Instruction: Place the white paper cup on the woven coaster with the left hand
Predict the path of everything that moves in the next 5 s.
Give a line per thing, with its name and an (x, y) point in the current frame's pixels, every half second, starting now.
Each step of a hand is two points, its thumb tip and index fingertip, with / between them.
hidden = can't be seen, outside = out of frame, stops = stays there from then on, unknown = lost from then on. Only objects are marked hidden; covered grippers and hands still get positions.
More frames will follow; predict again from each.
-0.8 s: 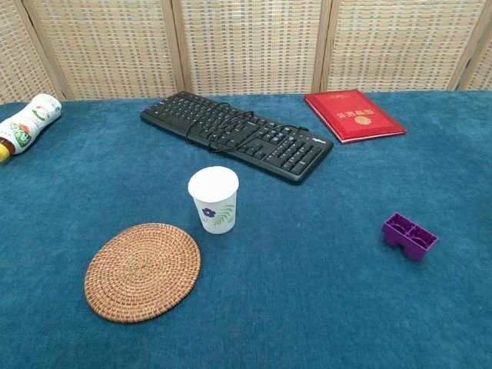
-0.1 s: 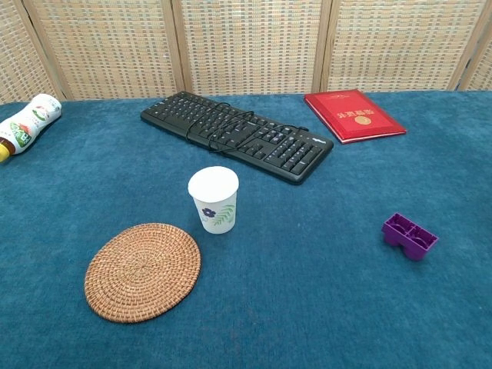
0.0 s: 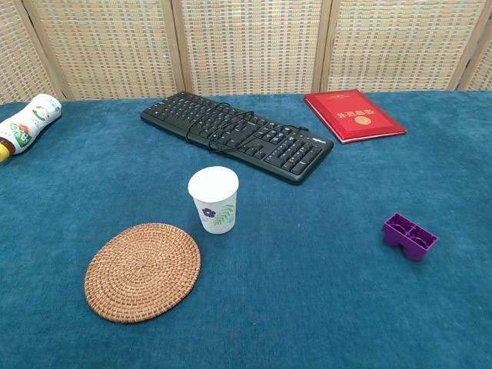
white paper cup with floral print: (214, 199) (214, 199) (214, 199) (214, 199) (214, 199) (214, 199) (214, 199) (211, 200) (190, 188) (128, 207) (113, 228)
silver five-fingered robot hand: outside outside (78, 141)/(148, 68) (117, 154)/(190, 87) (158, 181)/(233, 124) (182, 202)/(254, 152) (188, 214)/(257, 169) (189, 210)/(236, 182) (171, 198)/(214, 176) (103, 217)/(157, 196) (84, 237)/(145, 214)

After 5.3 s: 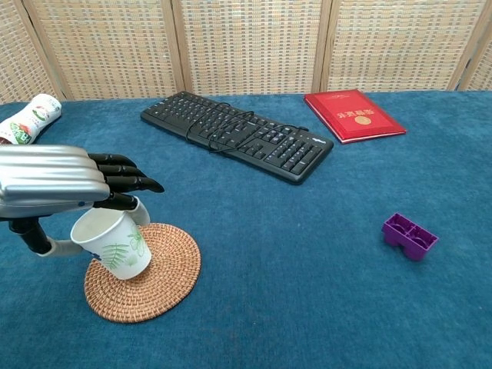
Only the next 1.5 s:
silver five-fingered robot hand: (82, 248)/(145, 223) (85, 244)/(169, 196) (70, 205)/(151, 140) outside

